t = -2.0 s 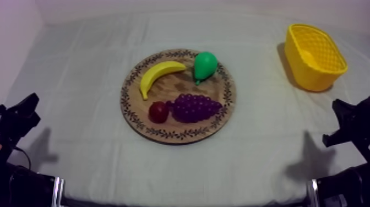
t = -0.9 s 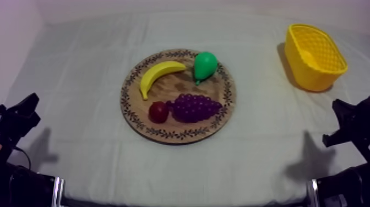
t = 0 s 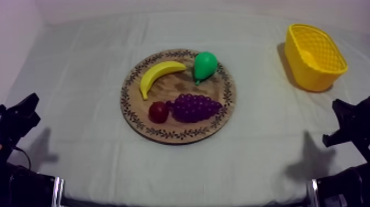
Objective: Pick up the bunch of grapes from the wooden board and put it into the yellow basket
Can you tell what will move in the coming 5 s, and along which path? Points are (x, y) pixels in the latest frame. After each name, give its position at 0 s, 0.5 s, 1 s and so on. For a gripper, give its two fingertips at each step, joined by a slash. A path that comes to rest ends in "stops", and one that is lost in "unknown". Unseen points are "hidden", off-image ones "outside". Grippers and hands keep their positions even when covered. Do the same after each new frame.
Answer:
robot's right gripper: (338, 105)/(338, 105) (338, 105)/(338, 105) (338, 105)/(338, 105) (338, 105)/(338, 105) (339, 104)/(339, 104) (349, 80)/(349, 80) (329, 17)/(329, 17) outside (227, 3)/(227, 3) (208, 26)/(210, 23) (204, 59)/(210, 38)

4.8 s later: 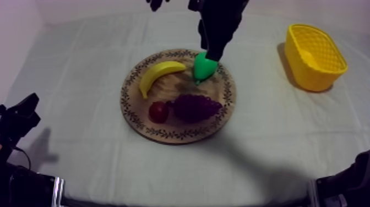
purple bunch of grapes: (194, 108) (194, 108) (194, 108) (194, 108) (194, 108) (194, 103) (203, 73) (242, 20) (306, 3) (329, 16) (325, 35)
robot's right gripper: (205, 46)/(209, 35) (198, 72)/(210, 32) (192, 89)/(204, 49) (197, 113)/(205, 77) (196, 121)/(203, 89) (193, 116)/(198, 94) (200, 84)/(208, 63) (241, 26)/(256, 9) outside (326, 17)/(345, 17) (317, 37)/(334, 36)

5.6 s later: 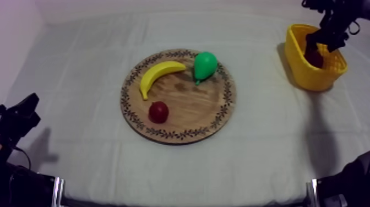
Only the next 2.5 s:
robot's right gripper: (305, 48)/(331, 47) (335, 31)/(358, 32) (362, 36)/outside (358, 72)/outside (349, 100)/(362, 99) (349, 107)/(350, 107)

